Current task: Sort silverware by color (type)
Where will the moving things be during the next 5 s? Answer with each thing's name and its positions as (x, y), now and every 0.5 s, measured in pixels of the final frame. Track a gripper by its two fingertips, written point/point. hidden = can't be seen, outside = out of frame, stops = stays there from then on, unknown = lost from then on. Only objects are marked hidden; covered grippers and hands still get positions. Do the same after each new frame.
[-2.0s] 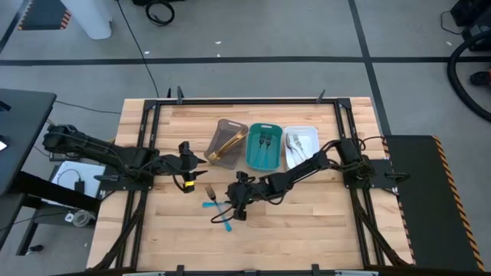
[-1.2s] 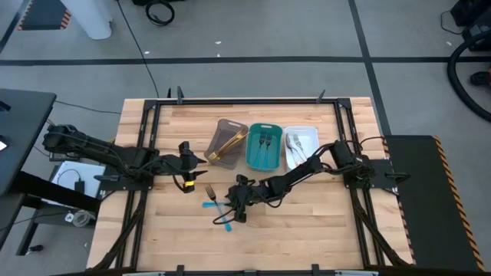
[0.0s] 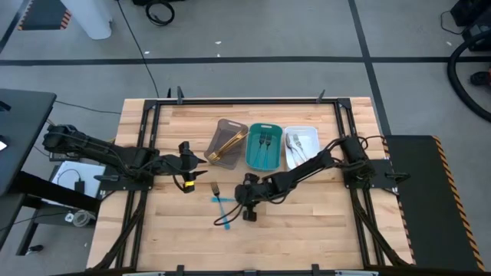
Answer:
blue-handled fork: (235, 201) (245, 199) (250, 198) (250, 195) (251, 191) (252, 190) (256, 177) (260, 163) (264, 151) (267, 145) (268, 142)
robot's right gripper: (238, 202)/(238, 201) (248, 199)/(248, 198) (253, 199)/(253, 198) (253, 196)/(254, 195) (253, 193)/(253, 192) (255, 192)/(255, 191) (257, 178)/(257, 177) (258, 164)/(258, 163) (264, 150)/(265, 149) (269, 140)/(270, 139) (268, 140)/(269, 139)

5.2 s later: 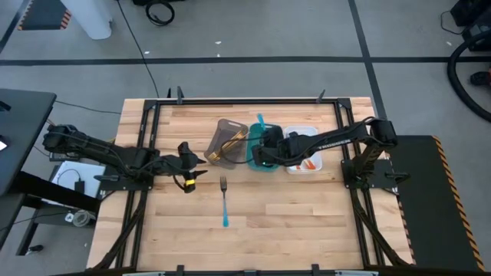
blue-handled fork: (267, 141) (265, 143) (265, 144) (264, 145) (264, 147) (264, 148) stops
robot's right gripper: (268, 139)/(269, 138) (266, 142)/(267, 142) (264, 144)/(265, 144) (265, 146)/(266, 146) (264, 148)/(265, 147) (264, 151)/(264, 150) (264, 152)/(265, 151) (264, 152)/(265, 152) (263, 152)/(265, 151) (263, 152)/(266, 151) (257, 148)/(260, 147)

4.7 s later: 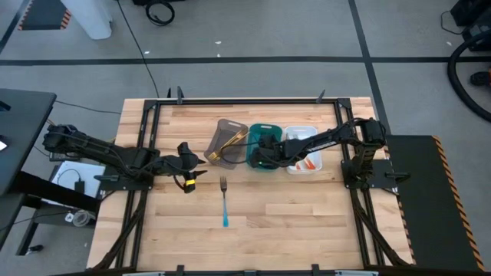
robot's right gripper: (263, 151)/(266, 149) (254, 147)/(257, 145) (246, 148)/(249, 146) (238, 152)/(241, 150) (229, 159)/(232, 156) (225, 167)/(227, 164) (224, 178)/(225, 174) (223, 188)/(224, 184) (222, 193)/(222, 189) (219, 199)/(219, 195) (212, 206)/(213, 202)

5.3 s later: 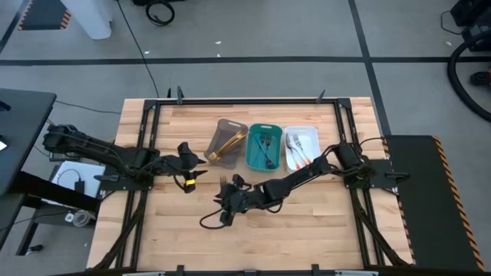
robot's right gripper: (214, 201)/(215, 198) (215, 202)/(217, 198) (224, 199)/(225, 196) (223, 201)/(227, 194) (222, 202)/(226, 195) (225, 203)/(227, 196) (226, 202)/(227, 201) stops

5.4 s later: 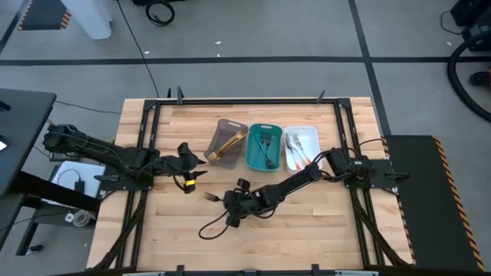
blue-handled fork: (228, 202) (230, 201) (232, 200) (234, 199) (235, 194) (236, 188) (238, 181) (239, 177) (242, 172) (247, 159) (255, 149)
robot's right gripper: (227, 205)/(227, 204) (229, 204)/(229, 203) (230, 199)/(231, 198) (232, 199)/(232, 198) (234, 194)/(235, 193) (235, 188)/(236, 187) (238, 181)/(238, 180) (239, 178)/(239, 177) (240, 174)/(240, 173) (245, 159)/(245, 158) (251, 150)/(252, 149)

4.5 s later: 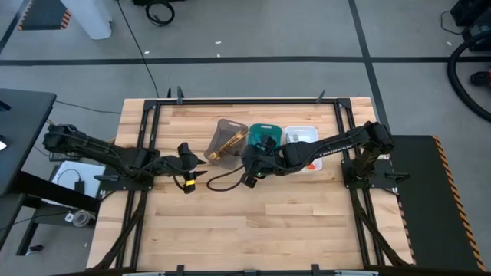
blue-handled fork: (247, 159) (255, 149) (261, 145) (265, 141) (269, 140) (269, 138) (266, 136) (265, 140) stops
robot's right gripper: (245, 159)/(245, 158) (251, 150)/(252, 149) (258, 142)/(259, 141) (264, 136)/(265, 135) (269, 136)/(270, 135) (269, 134)/(270, 134) (266, 132)/(267, 131) (265, 138)/(266, 138) (263, 141)/(263, 140) stops

